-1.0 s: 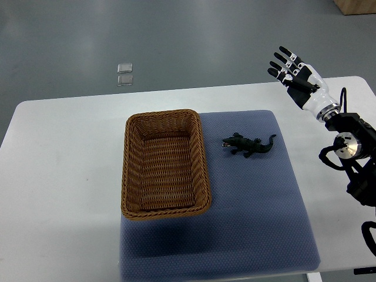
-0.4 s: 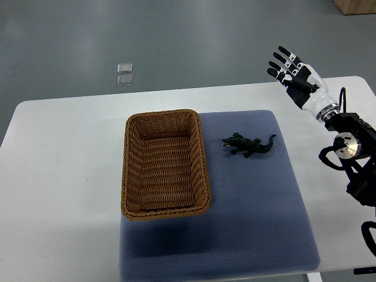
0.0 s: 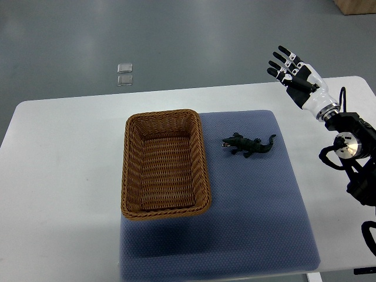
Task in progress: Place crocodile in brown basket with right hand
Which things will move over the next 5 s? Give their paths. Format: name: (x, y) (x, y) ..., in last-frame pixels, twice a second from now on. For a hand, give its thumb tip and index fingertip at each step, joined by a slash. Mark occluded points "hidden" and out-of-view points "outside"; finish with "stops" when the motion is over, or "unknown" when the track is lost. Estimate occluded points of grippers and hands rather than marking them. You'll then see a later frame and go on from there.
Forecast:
right five-fingered robot hand: (286, 80)/(280, 48) (286, 77)/(280, 44) (287, 78)/(281, 45) (268, 103)/(254, 66) (250, 127)/(227, 88) (261, 153)/(224, 128) (258, 153)/(221, 131) (260, 155)/(223, 134) (262, 156)/(226, 136) (261, 155)/(226, 136) (257, 146)/(228, 131)

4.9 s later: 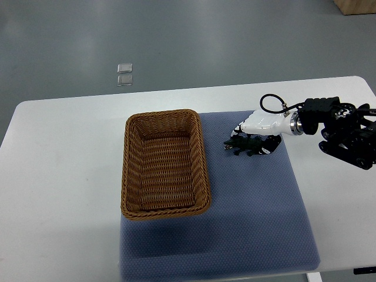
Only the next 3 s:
dark green toy crocodile: (249, 145) (231, 117) (191, 118) (167, 151) (177, 174) stops
right five-fingered robot hand: (260, 152)/(231, 136) (246, 123)/(216, 109) (207, 124)/(176, 111) (183, 151)/(146, 136) (188, 147)/(150, 118) (199, 94)/(193, 48) (222, 71)/(235, 39)

